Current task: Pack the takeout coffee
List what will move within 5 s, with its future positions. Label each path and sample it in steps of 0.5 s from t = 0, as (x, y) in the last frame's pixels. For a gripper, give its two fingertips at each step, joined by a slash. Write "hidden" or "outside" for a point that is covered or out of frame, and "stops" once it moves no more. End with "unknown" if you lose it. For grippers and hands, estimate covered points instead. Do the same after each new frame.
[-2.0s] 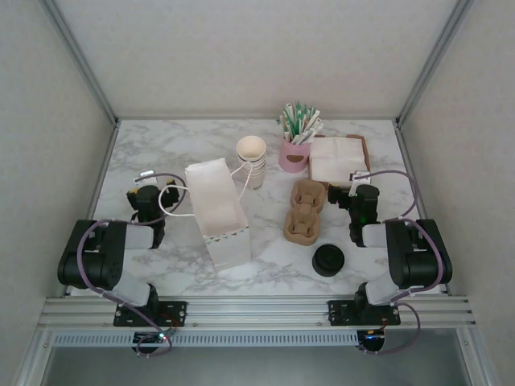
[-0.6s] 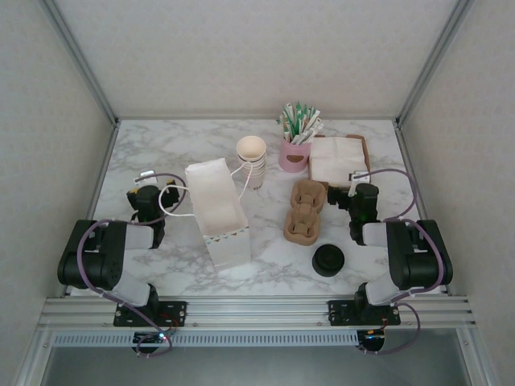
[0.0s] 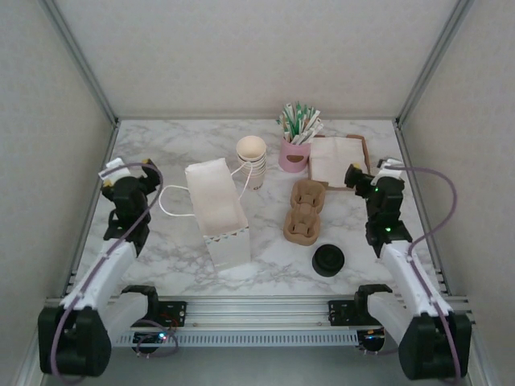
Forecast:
paper coffee cup: (252, 154) (252, 154) (252, 154) (252, 154) (252, 154) (252, 154) (252, 154) (251, 154) (251, 153) (249, 147) (249, 133)
robot's left gripper: (117, 179)/(145, 163) (108, 201)/(131, 177) (121, 203)/(141, 187) stops
robot's right gripper: (357, 166)/(386, 175) (364, 166)/(388, 185) (329, 125)/(344, 147) (284, 143)/(294, 155) (264, 143)/(275, 150) (262, 144)/(272, 150) (260, 146)/(268, 151) (262, 148)/(266, 150) (265, 151)/(266, 151) (266, 146)/(266, 146) (266, 131)/(266, 131)

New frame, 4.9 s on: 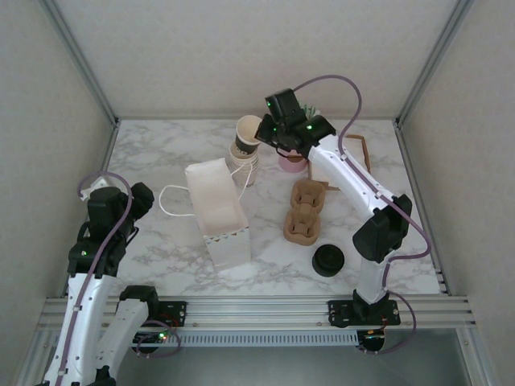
paper coffee cup: (249, 135) (266, 128) (303, 151) (303, 209) (290, 237) (279, 247) (275, 252) (274, 247) stops
robot's left gripper: (122, 204)/(141, 188) (122, 204)/(141, 188) (125, 204)/(147, 186) (131, 202)/(151, 188) stops
robot's right gripper: (266, 133)/(266, 133) (278, 121)/(278, 121) (331, 153)/(331, 153) (318, 207)/(318, 207) (303, 231)/(304, 231) (294, 239)/(294, 239) (289, 244)/(289, 244) (286, 240)/(289, 240) (283, 237)/(300, 237) (307, 233)/(340, 235) (321, 255)/(346, 256)

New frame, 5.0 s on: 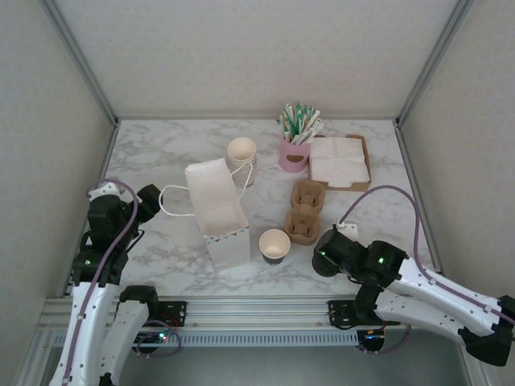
black cup lid: (329, 258) (329, 258) (329, 258) (329, 258) (329, 258) (329, 258) (325, 255) (317, 246) (309, 237) (286, 237) (277, 241)
robot's right gripper: (321, 254)/(346, 256) (318, 259)/(345, 259) (316, 255)/(342, 257) (317, 254)/(343, 257) (317, 254)/(342, 257) (317, 255)/(342, 258) (318, 255)/(341, 258) (319, 252)/(341, 254) (309, 237)/(332, 235) (279, 241)/(298, 230) (268, 246)/(286, 233)

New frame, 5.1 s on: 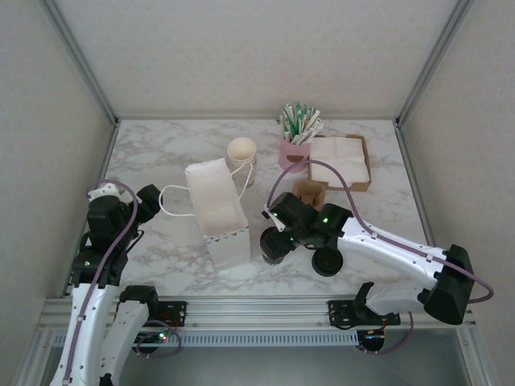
robot's right gripper: (268, 246)/(285, 233) (267, 247)/(284, 234) (266, 249)/(284, 235) (265, 249)/(283, 236) (266, 250)/(284, 236) (267, 249)/(285, 237) (268, 249)/(285, 238) (267, 247)/(286, 239) (266, 246)/(285, 240) (266, 245)/(286, 240) (277, 250)/(296, 245)

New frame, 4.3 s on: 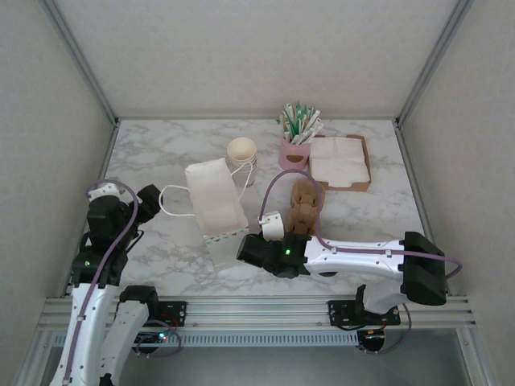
robot's right gripper: (265, 245)/(284, 240) (273, 247)/(293, 243) (277, 250)/(297, 246) (277, 251)/(300, 246) (278, 251)/(302, 245) (277, 248)/(302, 243) (278, 249)/(303, 244) (286, 240)/(312, 238) (314, 214)/(330, 215) (298, 204)/(314, 197) (299, 199)/(315, 201)

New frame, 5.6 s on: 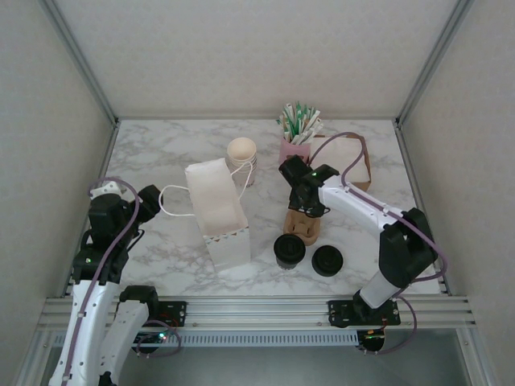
brown cardboard cup carrier: (305, 211) (305, 211) (305, 211) (305, 211) (305, 211) (305, 211) (305, 211) (305, 211) (307, 208) (309, 197) (307, 170)
robot's right gripper: (299, 205)/(313, 209) (299, 205)/(313, 208) (298, 203)/(312, 205) (297, 204)/(311, 205) (298, 202)/(312, 204) (300, 206)/(313, 208) (300, 207)/(312, 209) (300, 208)/(311, 209) (303, 203)/(312, 205) (308, 194)/(317, 195) (300, 158)/(310, 157)

